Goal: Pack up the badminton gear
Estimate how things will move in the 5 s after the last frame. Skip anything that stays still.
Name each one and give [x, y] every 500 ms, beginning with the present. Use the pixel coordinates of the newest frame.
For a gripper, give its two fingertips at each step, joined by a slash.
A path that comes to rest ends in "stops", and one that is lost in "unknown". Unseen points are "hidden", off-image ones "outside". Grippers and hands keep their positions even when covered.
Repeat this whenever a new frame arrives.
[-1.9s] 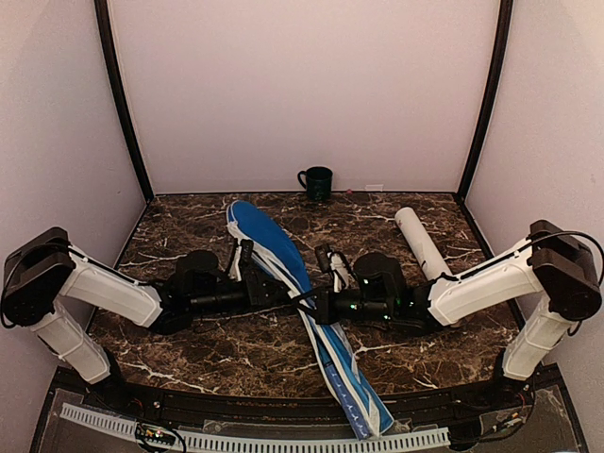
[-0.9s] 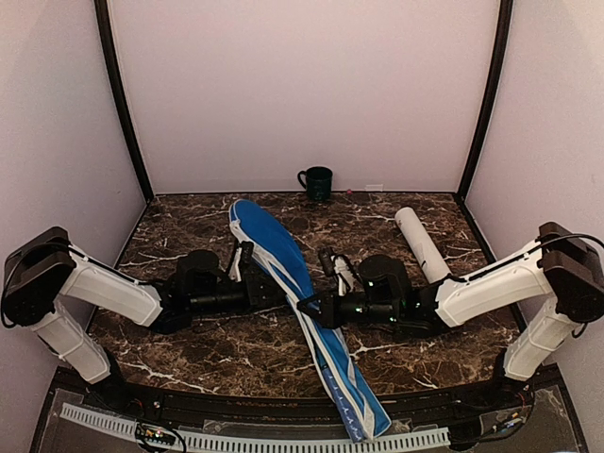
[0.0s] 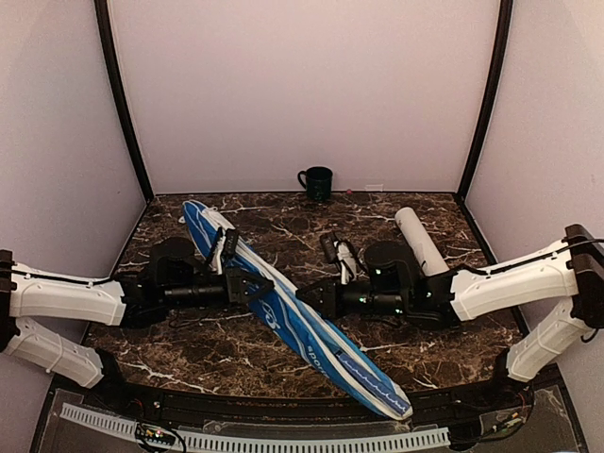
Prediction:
blue racket bag: [281, 306] [281, 311] [285, 314] [293, 316] [297, 317] [296, 314] [296, 310] [295, 308] [291, 308] stops
blue-handled badminton racket: [282, 306] [281, 312] [283, 316] [290, 319] [293, 320] [294, 317] [294, 311] [293, 308] [287, 309] stops
robot's left gripper: [269, 283]/[270, 283] [262, 300]/[264, 299] [256, 304]/[271, 297] [243, 327]/[264, 314] [258, 327]/[274, 315] [277, 337]/[287, 330] [287, 316]/[288, 315] stops
robot's right gripper: [299, 293]/[299, 293] [302, 298]/[302, 298] [299, 301]/[299, 301] [297, 309]/[297, 309] [294, 308]/[294, 308] [295, 299]/[295, 299] [310, 296]/[311, 296] [323, 299]/[342, 298] [327, 351]/[341, 342] [312, 397]/[324, 386] [319, 394]/[333, 382]

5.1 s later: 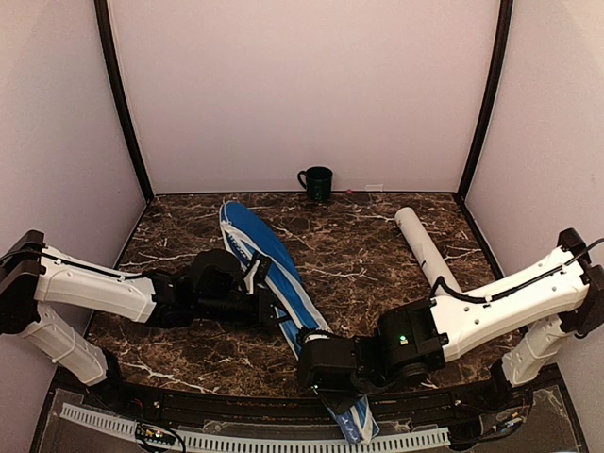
blue racket bag: [289, 306] [288, 304] [291, 288] [290, 285] [290, 292] [290, 298] [287, 299] [284, 300] [283, 300] [283, 300] [272, 304]
blue-handled badminton racket: [286, 309] [285, 306] [288, 291] [288, 288] [289, 295] [288, 301] [285, 304] [282, 305] [281, 305] [281, 305] [271, 307]
robot's left gripper: [291, 315]/[292, 314] [291, 313]/[292, 313] [296, 304]/[297, 304] [296, 301]/[297, 301] [292, 300]/[293, 300] [288, 298]/[289, 298] [276, 310]/[277, 310] [274, 308]/[275, 308] stops
robot's right gripper: [321, 393]/[335, 382] [326, 390]/[336, 383] [325, 373]/[334, 368] [330, 368]/[338, 362] [327, 366]/[339, 358] [286, 339]/[313, 322] [297, 300]/[327, 292] [274, 301]/[303, 286] [279, 322]/[311, 304] [282, 341]/[311, 321] [259, 350]/[286, 329]

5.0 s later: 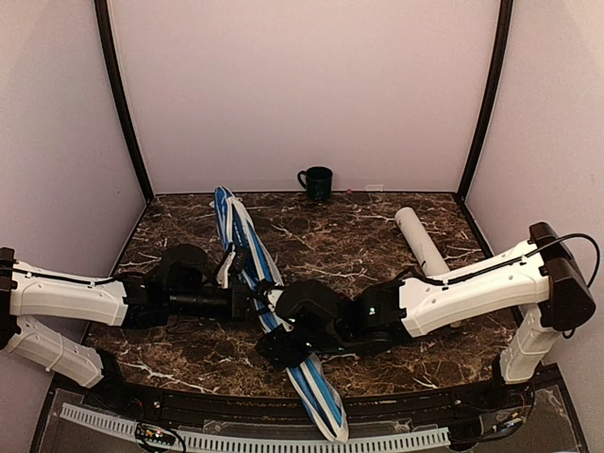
blue racket bag: [271, 304] [269, 302] [275, 299] [273, 300] [268, 302] [268, 297] [270, 284] [269, 280] [269, 299] stops
blue-handled badminton racket: [270, 307] [269, 305] [275, 302] [273, 302] [268, 304] [268, 299] [268, 284] [267, 273] hidden hidden hidden
robot's left gripper: [271, 305]/[272, 305] [268, 303]/[270, 302] [233, 276]/[251, 266] [241, 246]/[270, 233] [236, 251]/[262, 245] [257, 249]/[259, 249] [283, 222]/[285, 223] [292, 242]/[292, 243] [294, 263]/[295, 264] [299, 262]/[300, 263] [303, 261]/[304, 262]
robot's right gripper: [258, 350]/[285, 330] [278, 331]/[278, 331] [296, 328]/[297, 328] [290, 329]/[291, 329] [274, 330]/[275, 329] [262, 331]/[275, 323] [303, 258]/[336, 249] [334, 249]/[357, 246] [350, 233]/[364, 234] [317, 270]/[328, 267] [311, 282]/[311, 282]

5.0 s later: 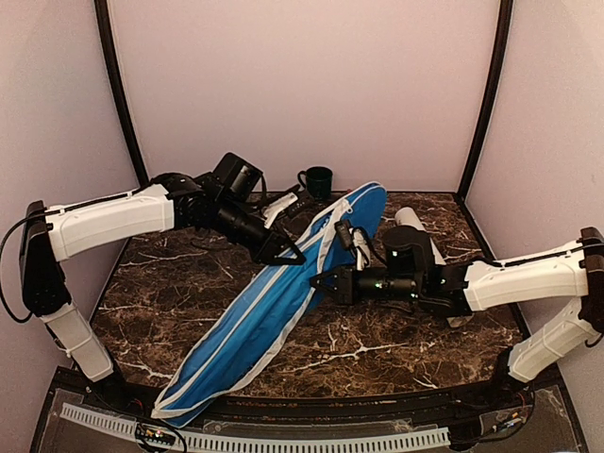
blue racket bag: [274, 299] [275, 309] [281, 317] [282, 320] [278, 319] [274, 319] [273, 319] [273, 319] [272, 320] [270, 321] [267, 323]
robot's left gripper: [303, 260]/[304, 261] [308, 272]/[308, 273] [311, 290]/[311, 291] [309, 288]/[309, 288] [299, 298]/[299, 299] [297, 286]/[297, 286] [297, 286]/[297, 287] [296, 286]/[297, 287] [296, 288]/[297, 289] stops
robot's right gripper: [311, 282]/[312, 282] [305, 241]/[305, 241] [277, 232]/[280, 232] [316, 216]/[332, 213] [378, 232]/[400, 227] [344, 260]/[355, 265] [335, 240]/[344, 247] [335, 241]/[340, 245] [336, 242]/[338, 244] [329, 245]/[329, 245] [309, 262]/[309, 262]

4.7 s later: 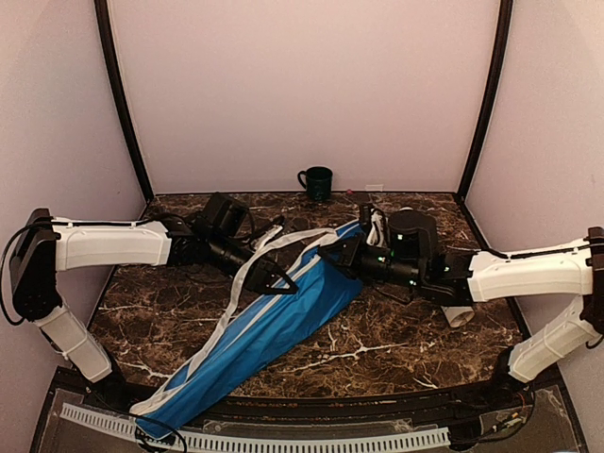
robot's left gripper: [296, 290]/[296, 290] [292, 287]/[297, 292] [270, 277]/[280, 289] [253, 262]/[265, 276] [254, 262]/[264, 273] [264, 266]/[271, 275] [276, 264]/[279, 273] [281, 271]/[284, 280] [283, 271]/[287, 280] [264, 257]/[277, 272] [273, 242]/[287, 254]
robot's right gripper: [318, 253]/[318, 253] [302, 271]/[302, 271] [306, 273]/[306, 273] [305, 272]/[305, 272] [312, 274]/[315, 275] [292, 261]/[312, 260] [291, 270]/[313, 251] [283, 241]/[306, 221] [285, 239]/[285, 239] [301, 236]/[301, 236] [318, 247]/[318, 247]

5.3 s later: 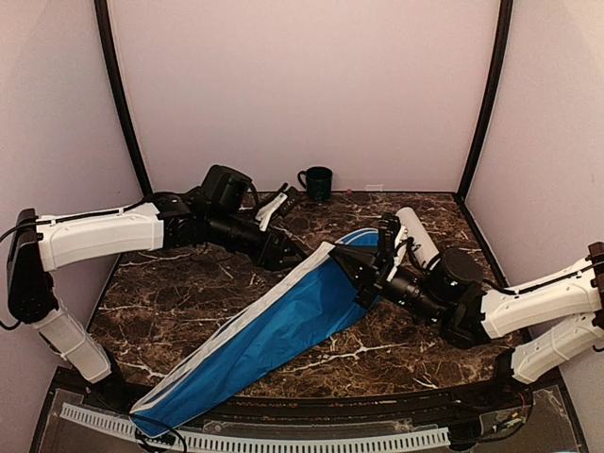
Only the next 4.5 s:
robot's left gripper: [296, 251]/[307, 260] [307, 253]/[318, 257] [306, 257]/[316, 258] [314, 259]/[318, 259] [312, 265]/[315, 265] [310, 264]/[312, 264] [310, 263]/[313, 263] stops
robot's right gripper: [329, 250]/[329, 250] [336, 255]/[336, 255] [335, 257]/[335, 257] [334, 257]/[334, 257] [333, 260]/[333, 260] [332, 260]/[332, 260] stops

